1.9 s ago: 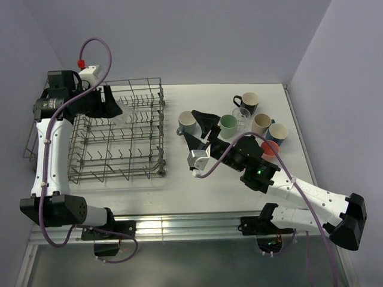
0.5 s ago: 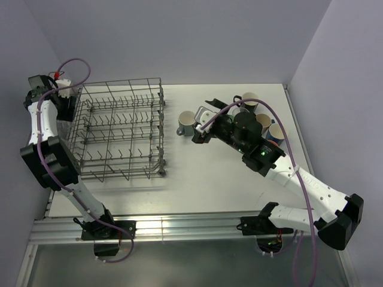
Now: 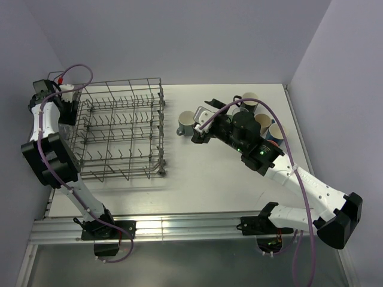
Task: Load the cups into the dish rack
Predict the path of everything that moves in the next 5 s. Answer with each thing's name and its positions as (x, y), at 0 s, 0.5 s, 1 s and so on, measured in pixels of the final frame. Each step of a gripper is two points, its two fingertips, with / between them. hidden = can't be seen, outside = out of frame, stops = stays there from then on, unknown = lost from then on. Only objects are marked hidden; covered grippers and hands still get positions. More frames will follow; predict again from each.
robot's left gripper: (57, 121)/(73, 124) (58, 125)/(73, 127) (58, 125)/(73, 127) (52, 123)/(74, 126) (61, 110)/(81, 116) (83, 85)/(106, 96) (98, 89)/(119, 100) (101, 91)/(121, 100) (102, 93)/(122, 102) stops
robot's right gripper: (193, 124)/(205, 102) (192, 126)/(204, 103) (192, 126)/(204, 103) (192, 126)/(203, 103) (195, 123)/(207, 101) (228, 93)/(240, 85) (243, 112)/(251, 109) (244, 115)/(252, 113) (247, 115)/(250, 114) stops

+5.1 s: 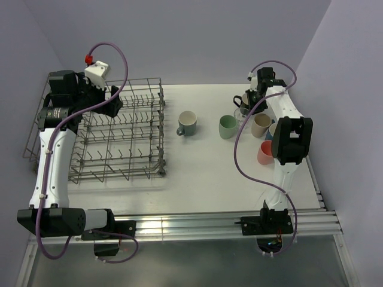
clear plastic cup: (242, 118) (241, 118) (241, 106) (237, 80) (195, 88) (169, 107) (169, 110) (165, 115) (162, 118) (160, 114) hidden
robot's left gripper: (102, 95)/(122, 104) (103, 95)/(123, 104) (103, 96)/(123, 104) (105, 93)/(126, 101) (127, 91)/(139, 103) (145, 102)/(147, 100) (150, 110)/(146, 109) (155, 114)/(151, 114) (155, 113)/(153, 113) (132, 90)/(138, 92) (85, 93)/(103, 92)
robot's right gripper: (249, 115)/(252, 114) (249, 117)/(250, 117) (248, 112)/(248, 112) (251, 69)/(251, 69) (205, 80)/(205, 80) (184, 107)/(184, 107) (183, 110)/(183, 110) (175, 117)/(175, 117) (172, 118)/(172, 118) (169, 120)/(182, 105) (177, 110)/(191, 90)

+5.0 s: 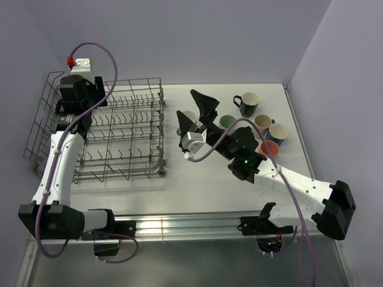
robot's left gripper: (83, 94)/(101, 93) (57, 97)/(76, 97) (63, 95)/(80, 99) (63, 102)/(78, 106) (63, 103)/(78, 107) (64, 104)/(79, 107) (63, 107)/(78, 108) (63, 109)/(78, 109) stops
robot's right gripper: (177, 110)/(191, 90) (179, 108)/(192, 88) (179, 101)/(193, 80) (179, 102)/(193, 81) (179, 102)/(192, 81) (178, 102)/(191, 81) (177, 99)/(190, 78) (176, 99)/(190, 77) (178, 98)/(192, 76) stops

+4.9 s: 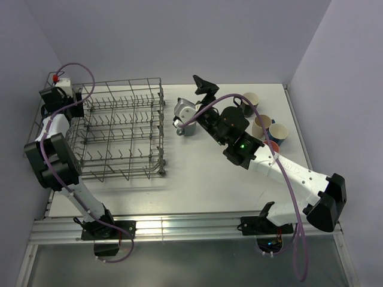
robot's left gripper: (61, 110)/(80, 110) (62, 107)/(77, 107) (61, 107)/(76, 105) (60, 108)/(75, 105) (60, 108)/(74, 104) (60, 107)/(74, 103) (61, 113)/(81, 109) (62, 110)/(78, 108) (62, 105)/(77, 103) (62, 111)/(76, 107) (61, 111)/(76, 106)

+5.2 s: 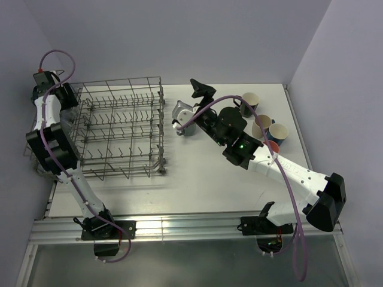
clear plastic cup: (69, 106) (71, 104) hidden hidden hidden (120, 104) (130, 106) (135, 106) (141, 99) (164, 75) (180, 71)
robot's left gripper: (62, 111)/(76, 105) (67, 110)/(79, 103) (80, 119)/(90, 109) (73, 111)/(86, 104) (85, 104)/(103, 109) (104, 105)/(118, 117) (113, 102)/(125, 115) (119, 101)/(131, 114) (120, 98)/(133, 112) (106, 85)/(133, 103) (143, 100)/(151, 103)
robot's right gripper: (178, 100)/(191, 79) (178, 102)/(190, 82) (178, 102)/(190, 81) (182, 95)/(197, 75) (192, 63)/(214, 45) (174, 88)/(189, 70) (156, 113)/(165, 94) (137, 127)/(144, 108) (136, 111)/(136, 111) (179, 59)/(179, 58) (185, 71)/(185, 71)

